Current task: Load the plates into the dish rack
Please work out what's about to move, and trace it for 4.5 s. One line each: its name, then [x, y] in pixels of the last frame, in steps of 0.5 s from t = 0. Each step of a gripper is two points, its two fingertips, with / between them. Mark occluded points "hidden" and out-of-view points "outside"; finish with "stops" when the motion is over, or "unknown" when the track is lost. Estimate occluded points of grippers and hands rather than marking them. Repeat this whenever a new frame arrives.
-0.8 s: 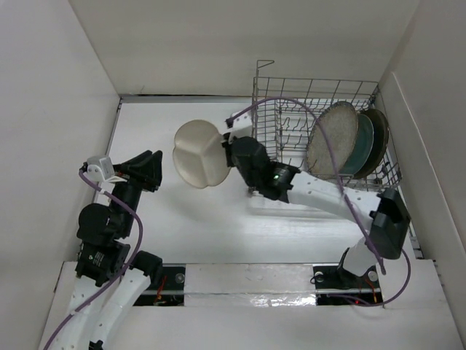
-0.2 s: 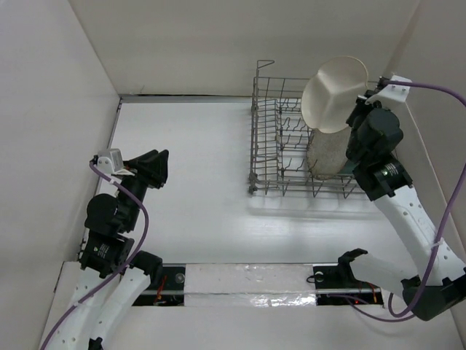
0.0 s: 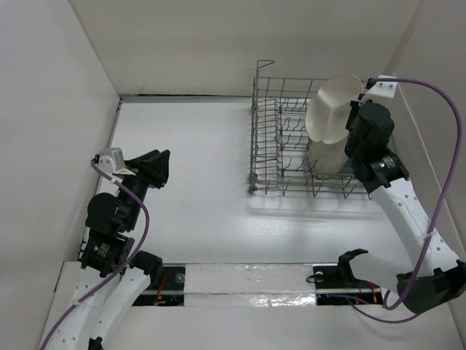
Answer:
cream divided plate: [333, 109] [315, 136] [307, 135] [306, 136] [307, 138] [303, 139] stops
robot's left gripper: [158, 149]/[168, 149] [160, 150]/[169, 150] [160, 150]/[169, 151] [163, 151]/[172, 152] [163, 151]/[172, 152] [163, 151]/[172, 153] [163, 151]/[172, 153] [163, 151]/[172, 153] [165, 150]/[181, 152] [169, 148]/[187, 150]
robot's right gripper: [364, 105]/[365, 106] [341, 123]/[343, 123] [329, 114]/[330, 114] [325, 110]/[326, 109] [325, 113]/[326, 112] [320, 114]/[321, 113] [314, 117]/[316, 115] [303, 119]/[310, 116] [307, 112]/[325, 110] [376, 142]/[379, 141]

